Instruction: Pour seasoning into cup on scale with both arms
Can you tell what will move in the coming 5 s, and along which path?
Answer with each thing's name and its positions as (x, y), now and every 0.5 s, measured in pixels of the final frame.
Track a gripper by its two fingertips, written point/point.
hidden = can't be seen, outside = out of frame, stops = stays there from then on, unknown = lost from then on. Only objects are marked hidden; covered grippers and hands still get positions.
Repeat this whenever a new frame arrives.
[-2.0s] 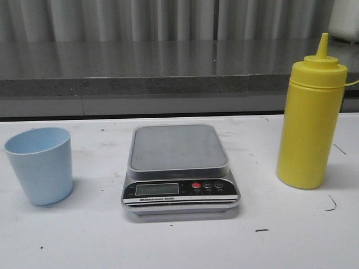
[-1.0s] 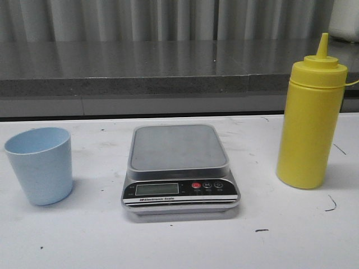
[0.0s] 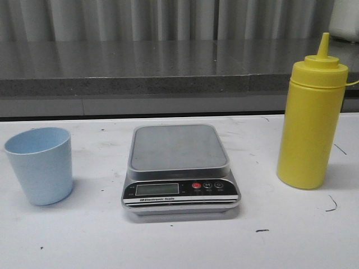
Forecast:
light blue plastic cup: (41, 165) (41, 165) (41, 165) (41, 165) (41, 165) (41, 165) (37, 161) (72, 94) (165, 109) (172, 117) (173, 117)
robot's left gripper: outside outside outside outside (20, 83)/(61, 88) (48, 157)/(79, 166) (62, 166)/(64, 167) (96, 95)/(97, 95) (189, 111)/(190, 112) (191, 120)/(201, 124) (186, 87)/(211, 94)

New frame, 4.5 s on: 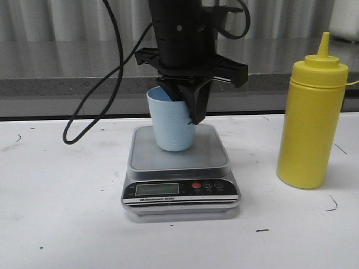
robot's left gripper: (191, 120)/(200, 123) (186, 88)/(212, 95) (165, 66)/(166, 66) (6, 78)/(6, 78) outside outside stops
robot's right gripper: outside outside outside outside outside outside outside outside outside (313, 149)/outside (296, 141)/(341, 141)

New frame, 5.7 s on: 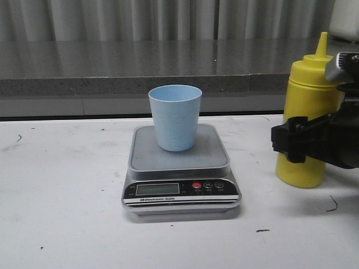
yellow squeeze bottle: (310, 118) (311, 118) (309, 86) (295, 53) (272, 49) (248, 45) (236, 29) (265, 25) (302, 34) (316, 65) (320, 100)
robot's right gripper: (276, 139)/(317, 139) (273, 146)/(309, 146) (274, 142)/(309, 140) (263, 67)/(294, 46) (254, 67)/(269, 33) (243, 60)/(244, 26) (242, 55)/(250, 21) (252, 55)/(284, 45) (266, 50)/(304, 50) (293, 90)/(335, 89) (281, 129)/(319, 129)

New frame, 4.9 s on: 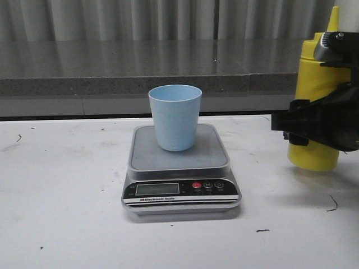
yellow squeeze bottle: (321, 99) (311, 108) (303, 115) (300, 116) (303, 117) stops
robot's right gripper: (285, 127)/(324, 127) (273, 131)/(310, 129) (268, 141)/(303, 138) (266, 141)/(301, 138) (263, 136)/(305, 132) (281, 154)/(326, 148) (306, 124)/(346, 118) outside outside stops

